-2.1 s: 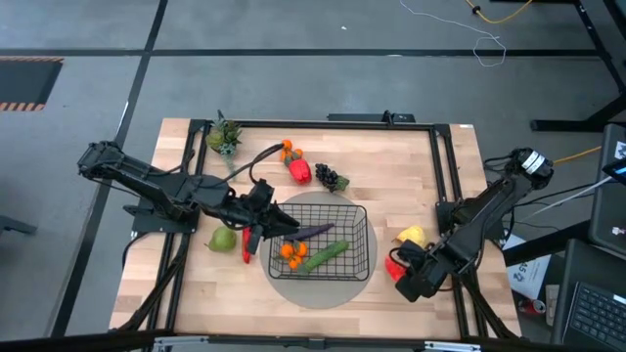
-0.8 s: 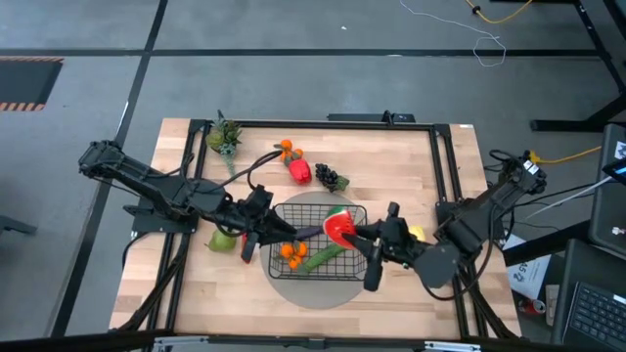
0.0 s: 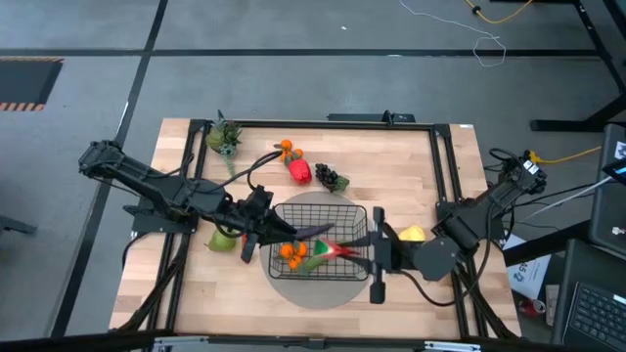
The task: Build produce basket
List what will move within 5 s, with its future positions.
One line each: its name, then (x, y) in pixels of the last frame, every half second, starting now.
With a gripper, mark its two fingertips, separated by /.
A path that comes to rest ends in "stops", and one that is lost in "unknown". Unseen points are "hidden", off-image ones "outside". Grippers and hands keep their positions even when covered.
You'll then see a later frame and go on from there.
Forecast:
watermelon slice: (328, 250) (322, 240) (311, 240) (316, 236) stops
yellow pear: (411, 237) hidden hidden hidden (411, 237) (411, 237) (412, 237) (413, 238) (416, 240) (421, 243) (404, 224)
robot's right gripper: (336, 255)/(336, 247) (328, 247)/(328, 235) (325, 246)/(327, 227) (343, 222)/(348, 207) (407, 207)/(416, 197) (407, 244)/(412, 232) (384, 251)/(386, 238) (394, 245)/(394, 232) (402, 243)/(402, 231) (406, 245)/(406, 239) (411, 232)/(411, 232)

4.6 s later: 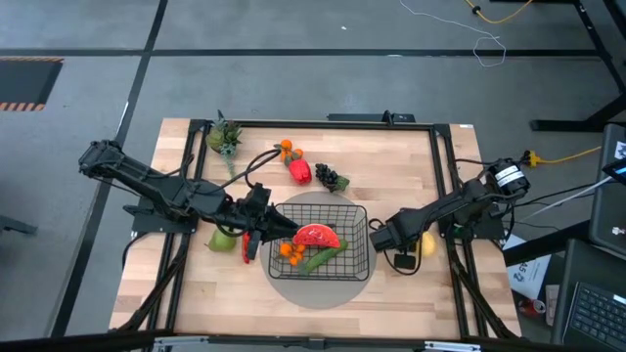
watermelon slice: (317, 236) (317, 236) (317, 236) (317, 236) (317, 236) (317, 236) (316, 236) (314, 237) (309, 236) (304, 236) (302, 236)
yellow pear: (422, 243) (399, 219) (377, 194) (356, 191) (339, 214) (329, 222) (322, 231) (315, 240) (312, 250) (309, 260) (308, 264)
robot's left gripper: (298, 227)/(297, 232) (298, 227)/(297, 232) (298, 227)/(297, 233) (298, 227)/(297, 233) (298, 227)/(297, 233) (298, 227)/(297, 233) (298, 227)/(297, 233) (298, 227)/(297, 232) (292, 249)/(290, 254) (236, 272)/(239, 275) (206, 235)/(210, 239)
robot's right gripper: (407, 245)/(407, 242) (409, 221)/(409, 221) (374, 176)/(374, 176) (340, 182)/(340, 182) (331, 200)/(331, 200) (315, 217)/(315, 216) (313, 223)/(313, 221) (311, 226)/(316, 214) (310, 230)/(316, 214) (322, 228)/(328, 213) (325, 227)/(331, 212)

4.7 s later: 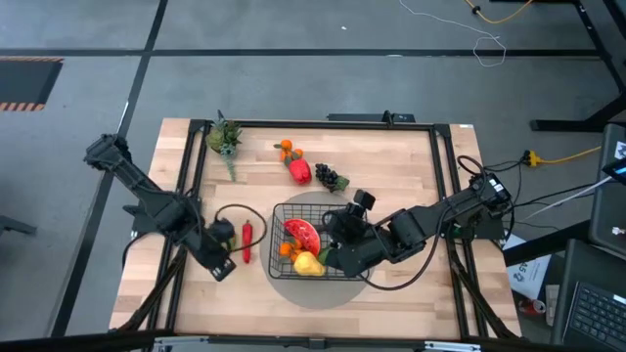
green pear: (222, 240) (227, 235) (231, 231) stops
robot's left gripper: (222, 262)/(225, 266) (207, 239)/(210, 243) (214, 251)/(218, 254) (230, 233)/(235, 234) (218, 246)/(222, 249) (218, 247)/(221, 250) (219, 241)/(223, 244) (220, 238)/(223, 241) (225, 242)/(228, 246) stops

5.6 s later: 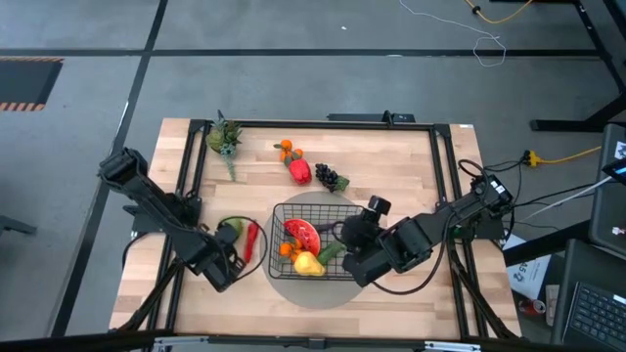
green pear: (230, 230) (230, 250) (232, 257) (235, 261) (231, 263) (236, 257) (229, 254) stops
robot's left gripper: (230, 250)/(230, 250) (224, 240)/(224, 240) (240, 268)/(240, 268) (225, 280)/(232, 284) (227, 289)/(237, 291) (222, 275)/(232, 277) (211, 261)/(221, 264) (211, 262)/(221, 264) (209, 276)/(218, 280) (210, 279)/(218, 285) (216, 274)/(224, 280)

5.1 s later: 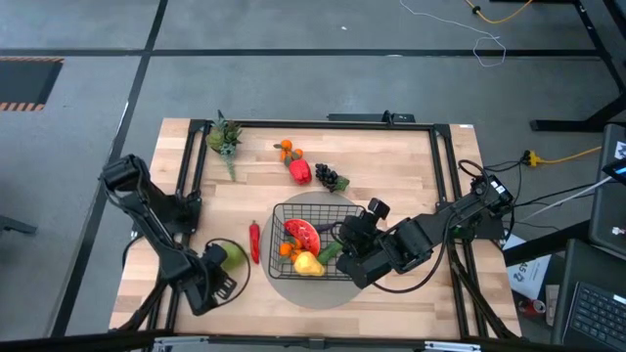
green pear: (231, 255) (231, 255) (230, 255) (230, 254) (230, 254) (231, 254) (231, 253) (240, 242) (267, 233) (302, 229) (321, 239)
robot's left gripper: (217, 273)/(224, 279) (218, 273)/(226, 279) (218, 273)/(226, 279) (220, 272)/(228, 278) (222, 273)/(230, 279) (229, 275)/(232, 277) (233, 280)/(234, 280) (234, 263)/(234, 263) (274, 255)/(274, 255) (295, 251)/(295, 251) (309, 261)/(309, 261)
robot's right gripper: (340, 235)/(347, 221) (337, 237)/(345, 223) (337, 237)/(345, 223) (337, 237)/(345, 223) (337, 237)/(345, 223) (337, 237)/(345, 223) (338, 239)/(345, 225) (335, 240)/(343, 226) (327, 227)/(337, 213) (353, 194)/(366, 179) (356, 192)/(369, 177)

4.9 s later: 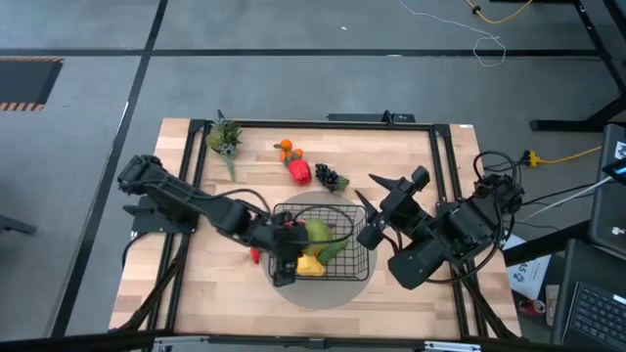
green pear: (316, 236) (340, 254) (344, 258) stops
red chili pepper: (255, 242) (255, 242) (255, 242) (255, 242) (255, 242) (255, 242) (255, 242) (256, 242) (257, 241) (254, 240) (243, 237)
robot's left gripper: (303, 258)/(303, 258) (311, 259)/(312, 264) (262, 241)/(265, 248) (219, 239)/(224, 244) (213, 239)/(217, 243) (242, 255)/(246, 257) (244, 249)/(252, 251) (251, 242)/(261, 244) (250, 243)/(261, 246) (240, 242)/(251, 244) (222, 239)/(232, 244)

